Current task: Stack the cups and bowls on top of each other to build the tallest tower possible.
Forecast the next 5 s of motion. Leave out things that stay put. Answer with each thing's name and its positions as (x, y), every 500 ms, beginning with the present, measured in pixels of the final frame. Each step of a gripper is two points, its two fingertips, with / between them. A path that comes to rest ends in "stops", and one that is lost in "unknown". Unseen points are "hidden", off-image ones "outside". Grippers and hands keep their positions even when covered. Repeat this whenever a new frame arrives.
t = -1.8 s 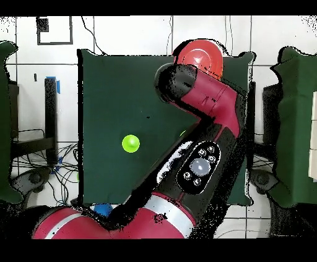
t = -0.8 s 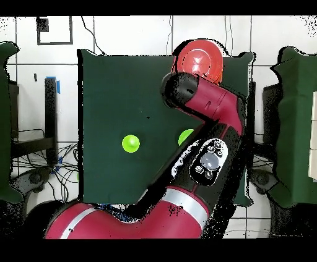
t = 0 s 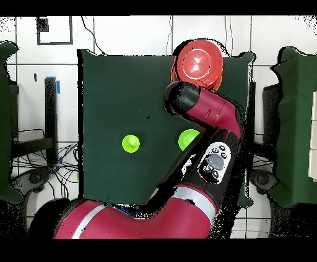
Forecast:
gripper: (191, 102)/(194, 112) (191, 112)/(194, 121) (195, 113)/(197, 123) (195, 114)/(198, 123) (192, 120)/(195, 128) (190, 123)/(193, 132) (190, 124)/(193, 132) (189, 130)/(190, 132) (190, 131)/(191, 131) (190, 130)/(190, 130) (184, 130)/(184, 130)

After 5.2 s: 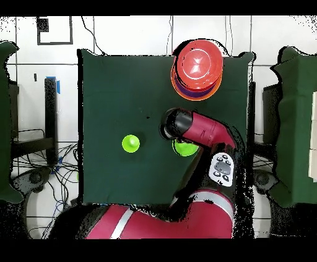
green bowl: (187, 143) (191, 136) (192, 124) (186, 121) (178, 122) (178, 117) (178, 117) (176, 122) (171, 123) (167, 118) (172, 125)
gripper: (183, 132)/(183, 132) (187, 126)/(187, 126) (187, 113)/(187, 113) (183, 110)/(183, 110) (174, 111)/(174, 111) (174, 105)/(174, 105) (175, 105)/(175, 105) (174, 110)/(174, 110) (169, 111)/(172, 118) (167, 110)/(171, 119) (163, 107)/(168, 116)

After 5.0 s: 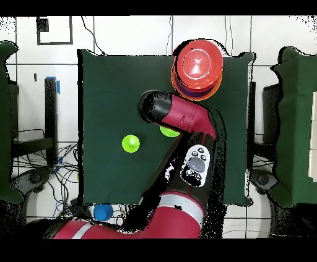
gripper: (165, 107)/(169, 116) (146, 108)/(150, 118) (134, 115)/(137, 124) (132, 121)/(135, 130) (135, 122)/(138, 131) (139, 119)/(141, 128) (141, 120)/(143, 130) (133, 125)/(136, 134) (121, 131)/(123, 140) (120, 130)/(122, 140) (124, 130)/(126, 140)

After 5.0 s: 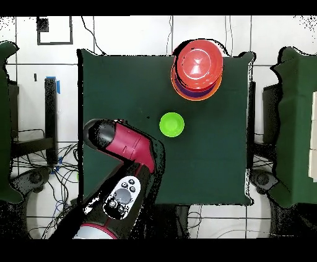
small green cup: hidden hidden hidden hidden hidden hidden hidden (139, 130) (156, 106) (173, 88) (175, 83)
gripper: (125, 129)/(126, 139) (129, 127)/(131, 136) (133, 127)/(134, 136) (132, 130)/(134, 140) (131, 136)/(131, 137) (132, 137)/(132, 137) (133, 137)/(133, 137) (139, 124)/(139, 124) (156, 97)/(156, 97) (177, 75)/(177, 75) (178, 71)/(178, 71)

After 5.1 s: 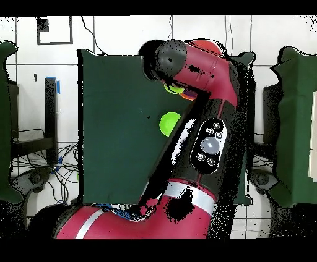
small green cup: (175, 83) (176, 79) (179, 80) (177, 82) (187, 73) (197, 66) (197, 64) (193, 64) (195, 66) (200, 67) (203, 67)
gripper: (177, 70)/(177, 70) (177, 68)/(177, 68) (179, 69)/(179, 69) (175, 73)/(175, 73) (186, 59)/(186, 59) (196, 52)/(196, 52) (196, 50)/(196, 50) (191, 53)/(191, 53) (194, 56)/(194, 56) (200, 57)/(200, 57) (203, 57)/(203, 57)

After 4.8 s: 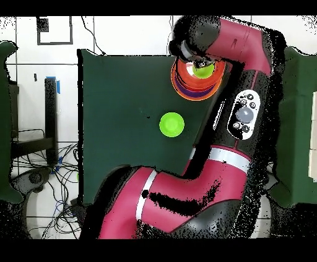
gripper: (202, 57)/(202, 57) (202, 56)/(202, 56) (202, 54)/(202, 54) (202, 53)/(202, 53) (200, 46)/(205, 57) (200, 46)/(205, 57) (201, 44)/(206, 55) (203, 39)/(208, 51) (194, 39)/(199, 52) (180, 55)/(185, 67) (179, 73)/(183, 84)

